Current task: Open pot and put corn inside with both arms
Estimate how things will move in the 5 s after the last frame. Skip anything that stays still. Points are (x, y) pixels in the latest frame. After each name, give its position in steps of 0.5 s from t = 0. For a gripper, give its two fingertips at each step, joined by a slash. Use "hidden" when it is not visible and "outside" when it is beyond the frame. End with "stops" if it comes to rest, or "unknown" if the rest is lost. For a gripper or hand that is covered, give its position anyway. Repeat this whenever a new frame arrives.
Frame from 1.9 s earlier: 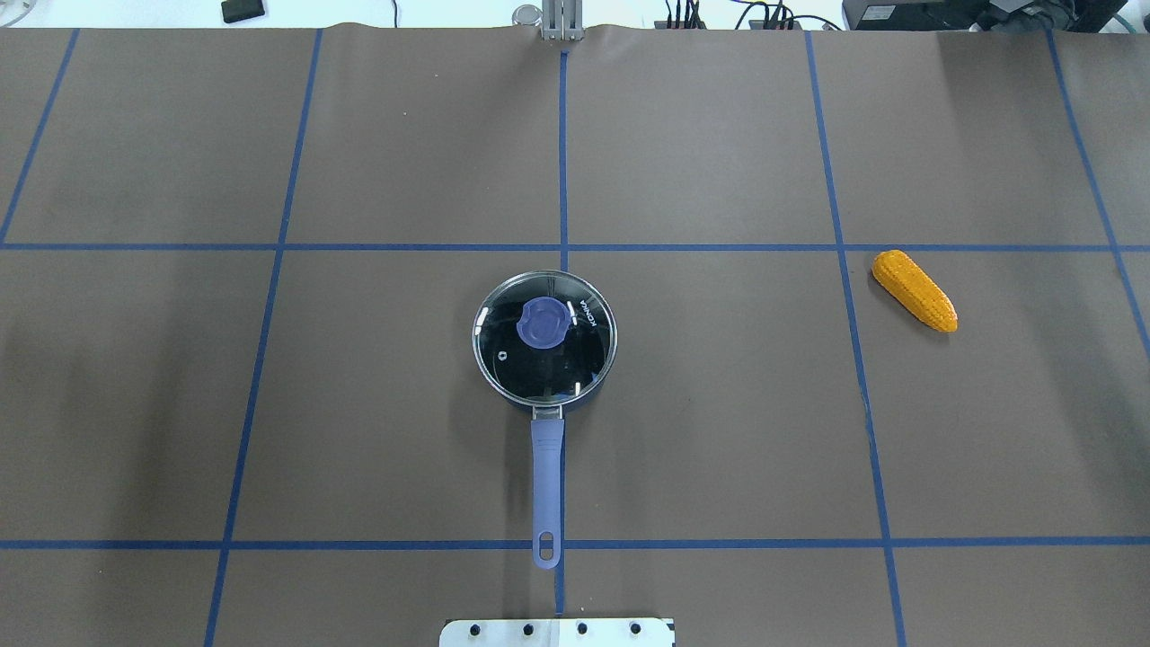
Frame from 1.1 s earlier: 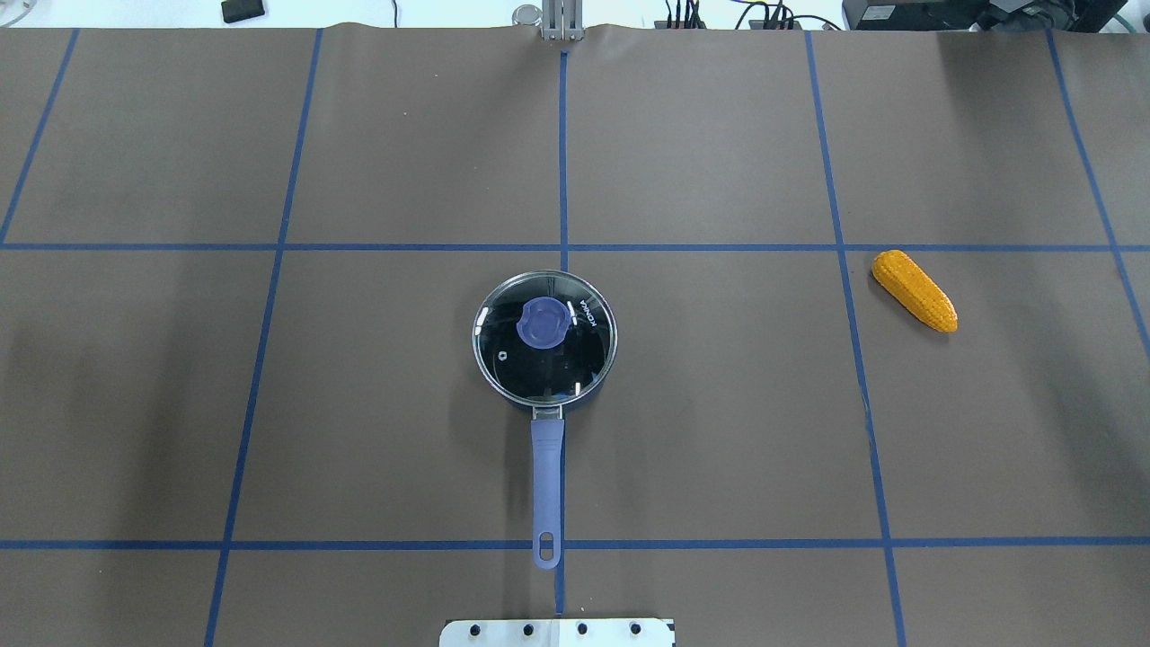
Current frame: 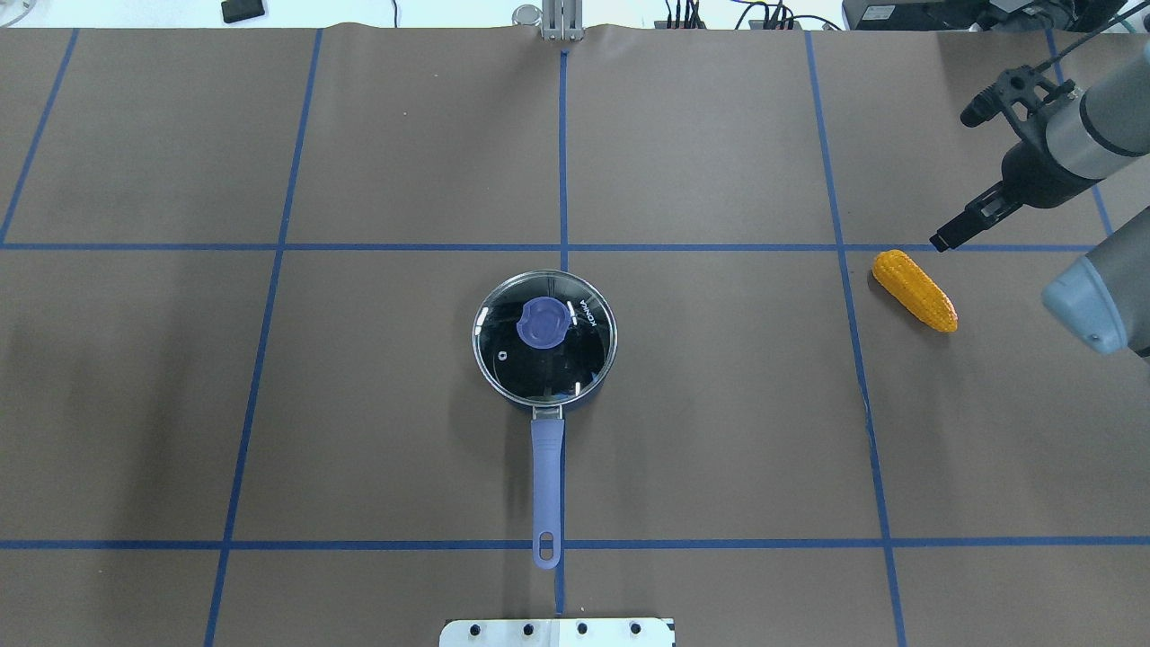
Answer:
yellow corn cob: (915, 291) (915, 291) (915, 291) (915, 291) (915, 291) (915, 291) (915, 291) (916, 289) (919, 280) (929, 257) (938, 215)
robot's left gripper: outside outside outside outside outside outside outside outside outside outside outside/(26, 176)
robot's right gripper: (937, 244)/(985, 210) (919, 272)/(965, 238) (905, 301)/(949, 267) (899, 308)/(941, 275) (893, 302)/(929, 274) (896, 303)/(928, 277) (901, 300)/(925, 281) (906, 300)/(927, 282) (906, 290)/(927, 274) (917, 268)/(937, 254) (924, 224)/(946, 212)

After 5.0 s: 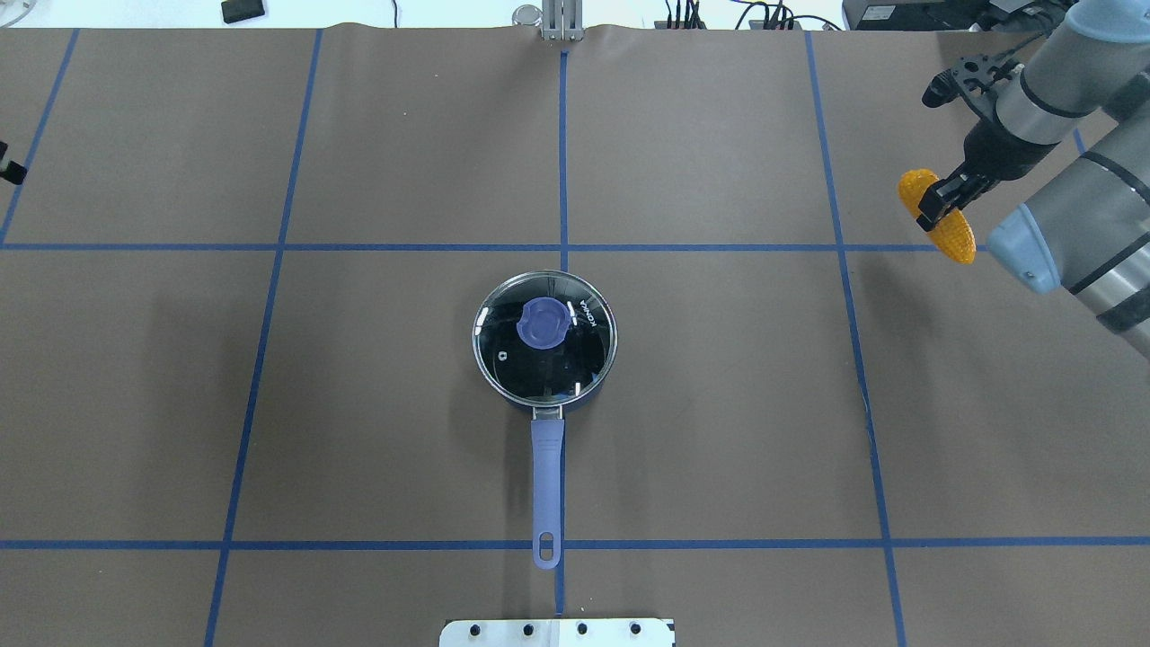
yellow corn cob: (938, 216) (930, 193) (908, 179) (876, 171) (832, 174) (816, 178) (816, 180) (817, 183) (818, 183) (818, 183) (795, 190)
glass lid with blue knob: (544, 336) (544, 336) (544, 336) (544, 336) (544, 336) (544, 336) (544, 336) (544, 336) (548, 338) (551, 339) (527, 318)
robot's left gripper: outside/(21, 177) (97, 133)/(168, 137) (268, 164)/(343, 163) (414, 230)/(490, 233) (485, 284)/(560, 295) (515, 306)/(588, 316) (513, 311)/(585, 320) (513, 317)/(576, 325) (522, 329)/(575, 335) stops
robot's right gripper: (924, 226)/(946, 213) (916, 202)/(940, 190) (898, 187)/(923, 178) (862, 178)/(888, 171) (814, 181)/(842, 173) (800, 186)/(828, 179) stops

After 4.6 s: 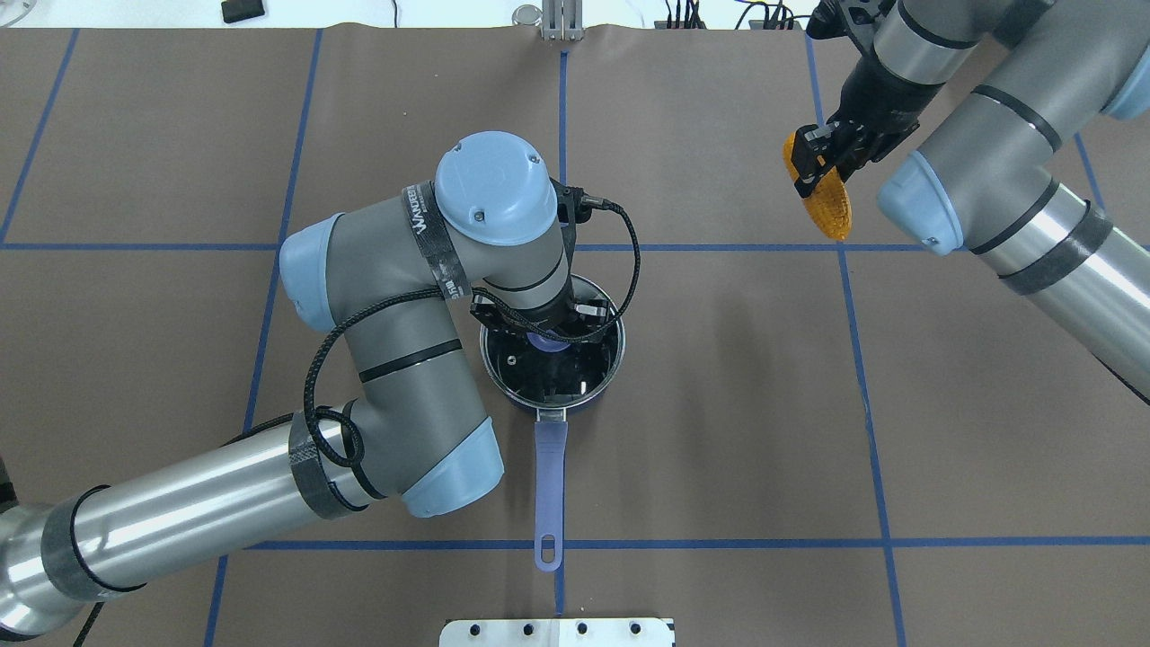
yellow corn cob: (818, 183) (791, 191) (764, 199) (712, 223) (625, 262) (561, 292) (554, 341) (557, 356) stops
glass lid with blue knob: (552, 340) (524, 314) (495, 289) (429, 262) (323, 241) (248, 241) (218, 252) (165, 297) (147, 323) (161, 336) (166, 339)
robot's left gripper: (530, 335)/(576, 341) (530, 326)/(576, 332) (501, 287)/(548, 293) (398, 254)/(443, 262) (290, 229)/(331, 243) (217, 228)/(256, 245) (187, 237)/(224, 255) (133, 285)/(168, 303) (117, 312)/(149, 329) (129, 324)/(161, 340) (102, 293)/(151, 316)
robot's right gripper: (802, 192)/(830, 185) (799, 194)/(827, 187) (769, 201)/(797, 194) (692, 225)/(721, 219) (608, 261)/(639, 254) (548, 293)/(578, 284) (527, 313)/(573, 299) (513, 311)/(579, 290) (512, 308)/(579, 288) (512, 308)/(579, 288) (528, 282)/(595, 264)

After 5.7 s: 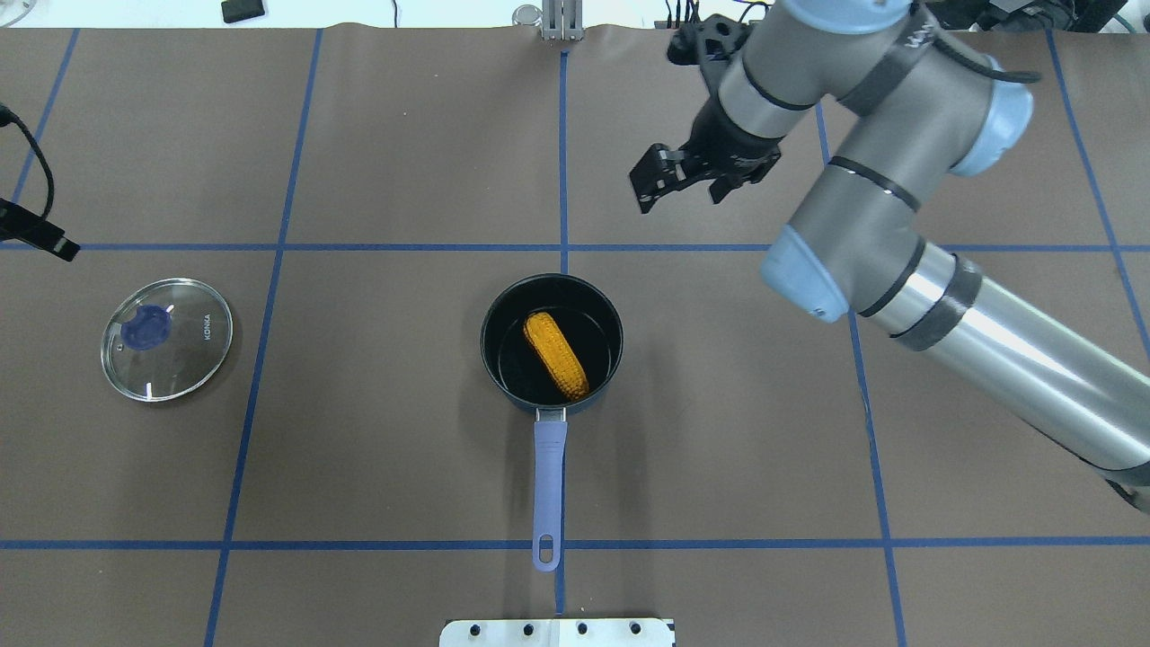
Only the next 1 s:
robot's left gripper: outside/(4, 238) outside outside
robot's right gripper: (726, 172)/(792, 165) (897, 113)/(969, 102) (1115, 106)/outside

